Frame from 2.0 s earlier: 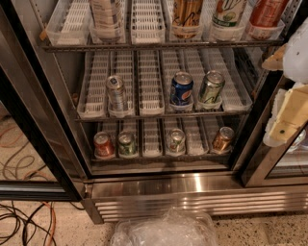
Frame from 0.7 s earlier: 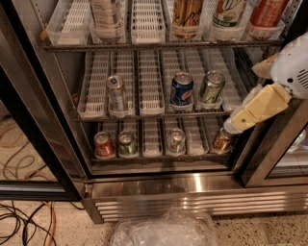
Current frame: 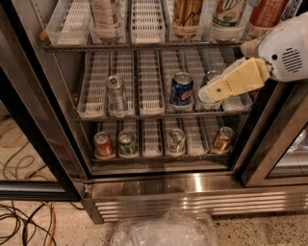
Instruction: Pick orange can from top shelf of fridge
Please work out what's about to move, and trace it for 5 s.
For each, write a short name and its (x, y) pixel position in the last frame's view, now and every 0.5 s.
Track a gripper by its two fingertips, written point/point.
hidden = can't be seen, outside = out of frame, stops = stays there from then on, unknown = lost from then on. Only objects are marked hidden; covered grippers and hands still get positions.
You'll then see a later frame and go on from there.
robot gripper: (201, 96)/(242, 47) (193, 91)/(237, 43) (173, 81)/(225, 37) (146, 69)/(208, 30) (126, 56)/(199, 21) (122, 40)/(205, 9) (120, 34)/(208, 5) (116, 30)/(216, 4) (113, 32)/(226, 10) (114, 29)/(227, 18) (118, 24)/(228, 21)

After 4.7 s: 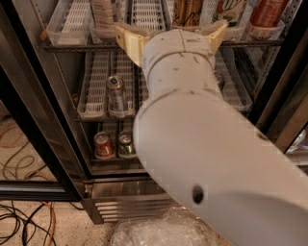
robot gripper: (116, 25)/(226, 22) (119, 24)/(229, 20) (122, 22)/(228, 21) (127, 21)/(224, 22) (136, 21)/(220, 20) (146, 14)/(217, 13) (155, 6)/(214, 6) (156, 4)/(214, 3) (156, 2)/(213, 1) (158, 4)/(213, 3) (160, 2)/(213, 2)

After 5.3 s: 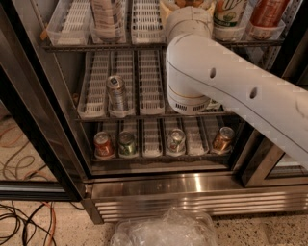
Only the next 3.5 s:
orange can: (188, 12) (188, 12) hidden hidden hidden hidden (158, 13) (158, 38)
robot gripper: (162, 0)/(214, 0) (169, 0)/(209, 0) (173, 0)/(210, 0) (177, 0)/(213, 0) (167, 1)/(205, 0) (152, 4)/(191, 0) (137, 6)/(178, 0) (136, 32)/(177, 24)

